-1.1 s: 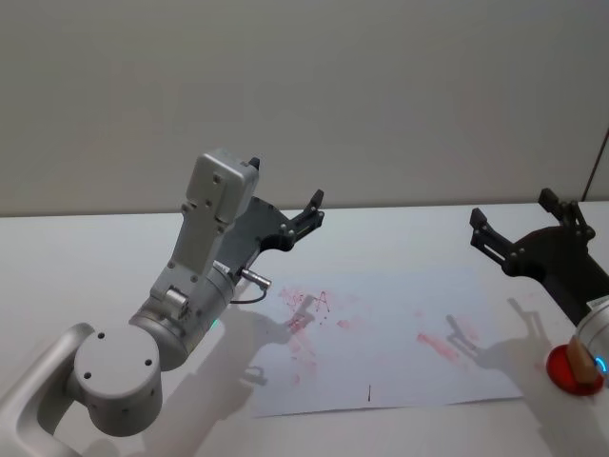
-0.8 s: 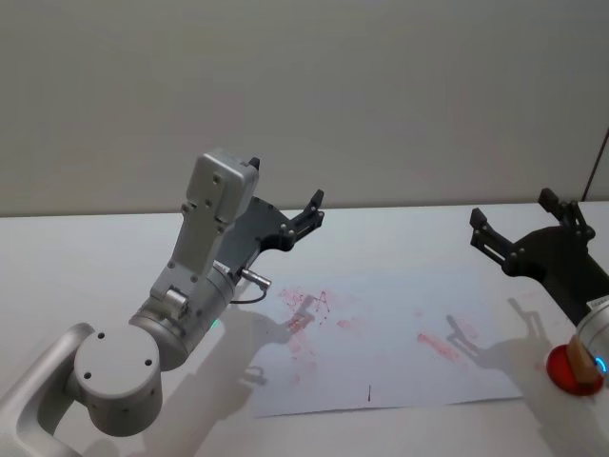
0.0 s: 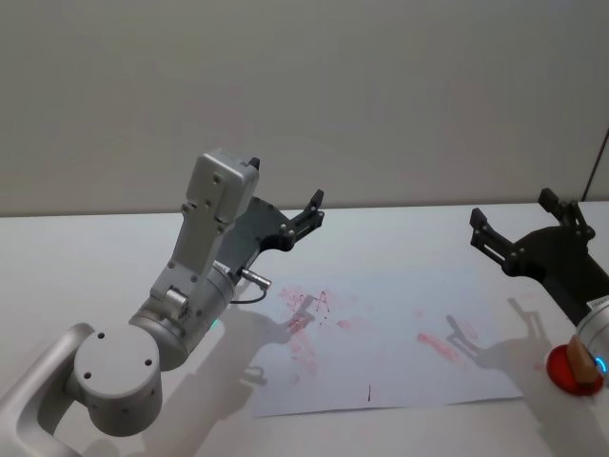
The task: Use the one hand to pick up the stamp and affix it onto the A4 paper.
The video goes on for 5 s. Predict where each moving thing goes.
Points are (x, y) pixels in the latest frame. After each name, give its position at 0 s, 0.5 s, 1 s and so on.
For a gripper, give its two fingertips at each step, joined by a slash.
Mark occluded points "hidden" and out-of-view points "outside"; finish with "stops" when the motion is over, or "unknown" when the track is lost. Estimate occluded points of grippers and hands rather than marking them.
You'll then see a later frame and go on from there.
wooden stamp: (582, 360) (582, 360) (582, 360) (582, 360) (582, 360) (582, 360) (582, 359) (577, 352) (548, 326) (494, 312) (468, 336)
robot's right gripper: (475, 218)/(539, 199) (501, 236)/(569, 218) (554, 294)/outside (561, 336)/outside (553, 350)/outside (549, 363)/outside (562, 365)/(599, 359) (572, 364)/(588, 361) (537, 329)/(552, 325) (481, 320)/(495, 315) (461, 348)/(474, 342)

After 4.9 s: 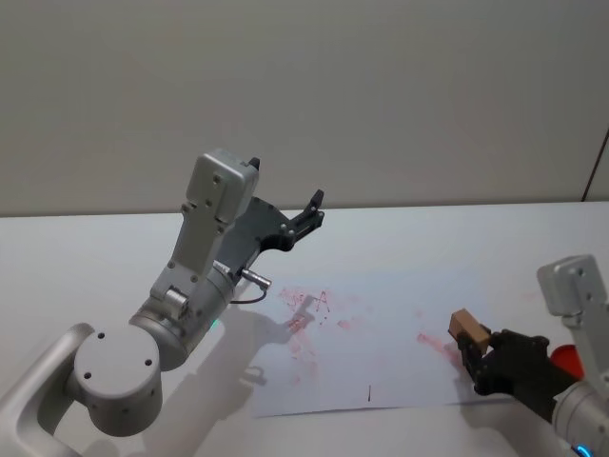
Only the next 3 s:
wooden stamp: (469, 332) (465, 352) (461, 344) (463, 304) (498, 253) (553, 317) (581, 348)
robot's right gripper: (462, 343)/(475, 337) (460, 363)/(472, 357) (456, 364)/(468, 357) (448, 310)/(461, 305) (489, 265)/(502, 261) (543, 326)/(557, 321) (573, 359)/(587, 355)

